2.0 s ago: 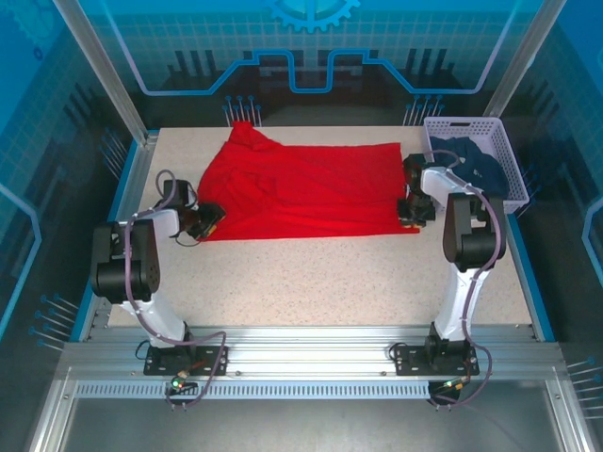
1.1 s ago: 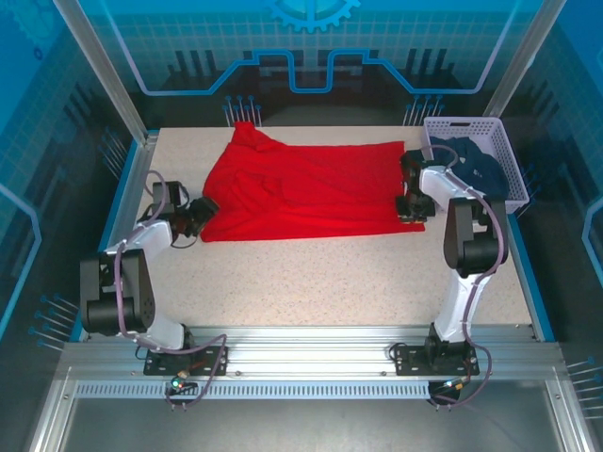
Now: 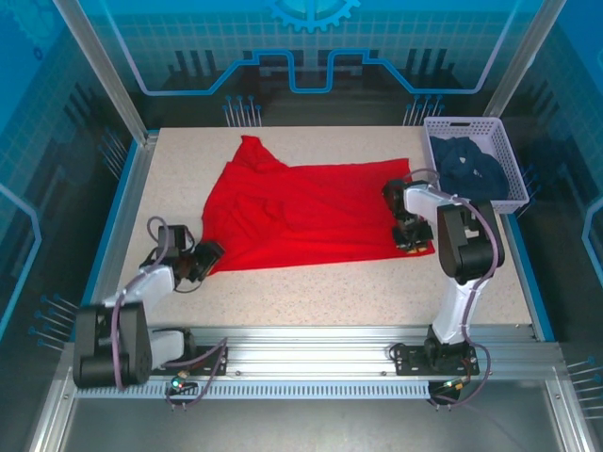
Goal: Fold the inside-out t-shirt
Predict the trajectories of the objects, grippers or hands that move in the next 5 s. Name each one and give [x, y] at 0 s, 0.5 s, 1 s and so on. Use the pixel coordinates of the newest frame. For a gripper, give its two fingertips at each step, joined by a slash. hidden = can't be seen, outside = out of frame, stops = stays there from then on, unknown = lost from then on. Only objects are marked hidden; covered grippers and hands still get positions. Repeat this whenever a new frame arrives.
red t-shirt: [311, 212] [310, 215] [310, 215] [310, 214] [311, 213] [311, 213] [314, 217] [318, 222] [321, 230] stops
robot's left gripper: [211, 264]/[221, 253] [230, 217]/[240, 207] [244, 206]/[255, 197] [237, 206]/[247, 197] [237, 207]/[246, 198] [237, 207]/[247, 198] [237, 195]/[247, 185] [242, 228]/[253, 218] [231, 256]/[244, 246] [243, 174]/[256, 166] [253, 153]/[265, 145]
robot's right gripper: [416, 251]/[420, 250] [343, 220]/[352, 219] [279, 213]/[289, 212] [281, 210]/[281, 210] [286, 208]/[287, 208] [291, 205]/[296, 205] [331, 201]/[341, 202] [397, 234]/[409, 237] [405, 258]/[418, 260] [375, 206]/[391, 206] [374, 210]/[390, 210]

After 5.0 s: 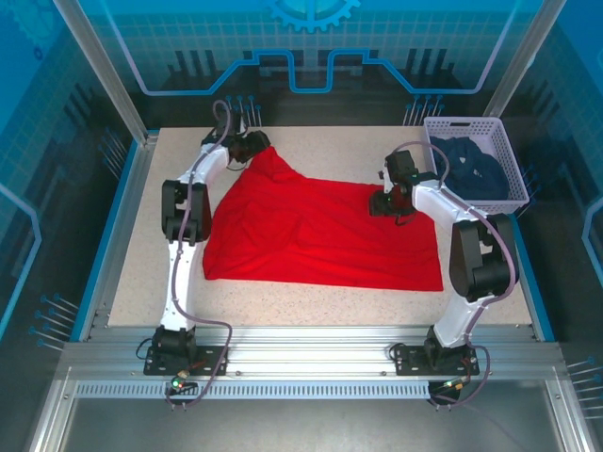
robot's left gripper: [253, 153]/[265, 145] [255, 151]/[263, 143] [258, 149]/[260, 147] [259, 146]/[259, 146] [256, 146]/[256, 146] [242, 148]/[243, 148] [240, 148]/[240, 148] [241, 148]/[241, 148] [242, 148]/[242, 148] [242, 133]/[242, 133] [243, 130]/[244, 129]
robot's right gripper: [374, 210]/[390, 210] [371, 211]/[386, 210] [369, 213]/[384, 212] [394, 195]/[411, 197] [394, 197]/[408, 198] [381, 192]/[395, 192] [396, 180]/[411, 182] [406, 179]/[420, 181] [410, 179]/[418, 180] [412, 175]/[414, 175] [416, 171]/[417, 171]

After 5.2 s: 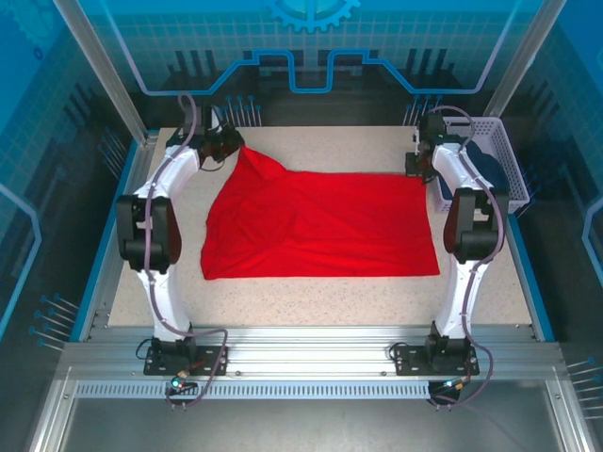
red t-shirt: [316, 220] [317, 226] [318, 232] [318, 235] stops
robot's left gripper: [241, 142]/[241, 141] [238, 164]/[238, 163] [234, 176]/[234, 175] [234, 189]/[234, 189] [232, 195]/[232, 195] [232, 204]/[233, 204] [234, 219]/[234, 219] stops
robot's right gripper: [417, 173]/[418, 173] [421, 180]/[422, 180] [423, 188]/[424, 188] [429, 196]/[430, 196] [430, 205]/[431, 205] [428, 212]/[431, 212] [406, 213]/[417, 212] [348, 220]/[357, 219] [301, 233]/[311, 230] [268, 242]/[284, 242] [261, 230]/[276, 232]

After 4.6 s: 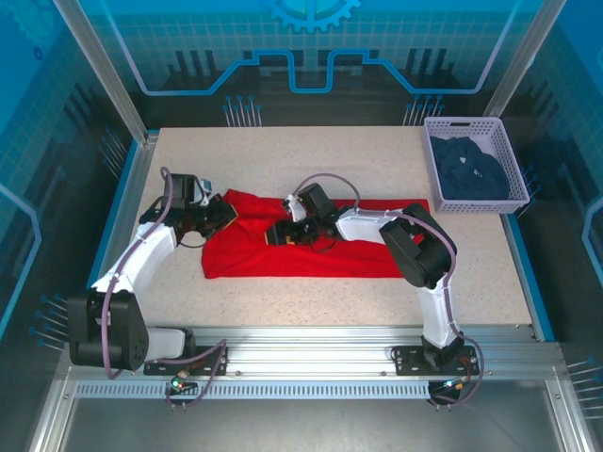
robot's right gripper: [267, 241]/[283, 241] [260, 228]/[275, 231] [272, 229]/[275, 230] [267, 242]/[274, 241] [257, 244]/[270, 237] [269, 239]/[272, 237] [276, 245]/[277, 245] [261, 237]/[272, 228] [280, 237]/[280, 237] [255, 240]/[275, 223] [267, 230]/[283, 219]

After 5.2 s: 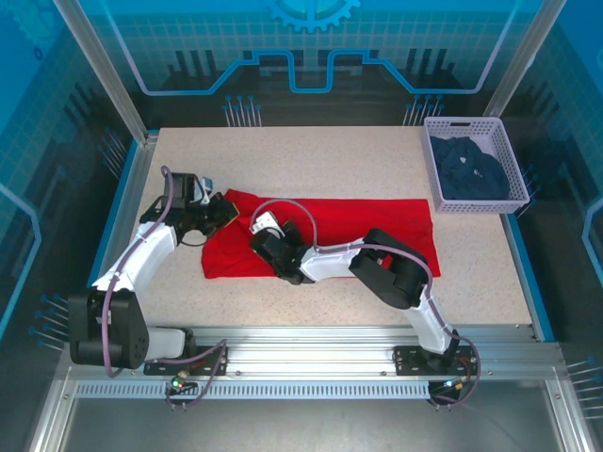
robot's left gripper: [237, 214]/[237, 214] [237, 216]/[237, 216] [240, 236]/[241, 236] [229, 254]/[240, 244] [242, 234]/[255, 224] [227, 242]/[241, 231] [204, 226]/[229, 210] [220, 232]/[242, 220] [227, 234]/[242, 227] [241, 232]/[251, 227] [249, 231]/[249, 231]
robot's right gripper: [275, 233]/[287, 225] [282, 232]/[283, 232] [283, 242]/[283, 242] [289, 261]/[296, 251] [292, 233]/[304, 227] [271, 239]/[276, 237] [272, 244]/[277, 242] stops

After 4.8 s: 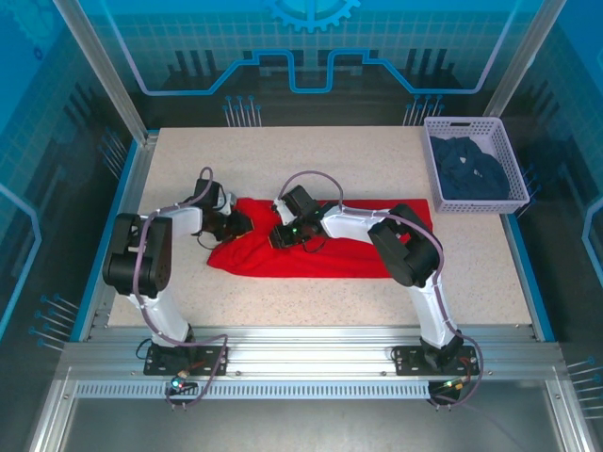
red t-shirt: [324, 237] [317, 238] [296, 240] [285, 235] [276, 235] [270, 235] [280, 236] [296, 238] [303, 238] stops
robot's left gripper: [247, 233]/[252, 230] [240, 233]/[240, 233] [211, 239]/[212, 239] [203, 228]/[203, 228] [203, 219]/[203, 219] [193, 215]/[194, 215] [212, 215]/[213, 215] [254, 215]/[254, 215] [269, 214]/[269, 214] [280, 213]/[281, 213] [282, 215]/[282, 215]
robot's right gripper: [272, 243]/[277, 242] [278, 239]/[288, 237] [320, 221]/[330, 220] [353, 212]/[365, 211] [359, 223]/[371, 222] [342, 236]/[353, 236] [339, 232]/[350, 232] [337, 230]/[348, 229] [336, 231]/[347, 230] [348, 218]/[360, 218] [354, 235]/[365, 235]

